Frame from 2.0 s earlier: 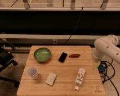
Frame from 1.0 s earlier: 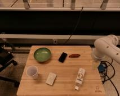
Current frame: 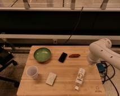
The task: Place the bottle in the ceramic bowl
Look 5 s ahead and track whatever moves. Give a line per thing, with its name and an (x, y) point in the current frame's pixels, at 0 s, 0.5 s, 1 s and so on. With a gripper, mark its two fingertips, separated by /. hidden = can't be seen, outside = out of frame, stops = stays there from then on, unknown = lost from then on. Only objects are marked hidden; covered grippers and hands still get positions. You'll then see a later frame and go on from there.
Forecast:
robot's right gripper: (90, 72)/(86, 59) (88, 75)/(83, 61) (87, 76)/(81, 63) (87, 78)/(79, 66) (87, 79)/(78, 68) (87, 80)/(77, 70) (87, 82)/(78, 72) (85, 79)/(80, 75) (84, 79)/(81, 76) (83, 77)/(82, 76) (83, 76)/(82, 75)

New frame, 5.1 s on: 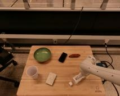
clear plastic bottle with white label and cap: (79, 77) (77, 77) (77, 76) (75, 76) (74, 75) (73, 74) (71, 73) (70, 72) (69, 71) (68, 69) (67, 67)
robot's right gripper: (83, 76)/(82, 75) (82, 75)/(81, 74) (80, 74)/(79, 73) (80, 74)/(78, 72) (78, 72)/(76, 71) (77, 72)/(76, 71) (75, 71)/(74, 70) (74, 69)/(73, 69) (73, 68)/(72, 67) (72, 66)/(71, 66) (71, 64)/(70, 64)

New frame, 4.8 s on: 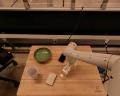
clear plastic bottle with white label and cap: (68, 68) (66, 65) (65, 63) (63, 61) (61, 59) (57, 57) (53, 56) (49, 55) (48, 54) (47, 54) (47, 53)
robot's right gripper: (71, 65)/(70, 65) (70, 63)/(69, 62) (69, 61)/(68, 61) (66, 60)/(65, 59) (64, 58)/(63, 57) (61, 56)/(60, 55) (57, 54)/(56, 54) (53, 53)/(52, 52) (52, 52)/(51, 51) (52, 51)/(51, 51) (52, 51)/(51, 51)

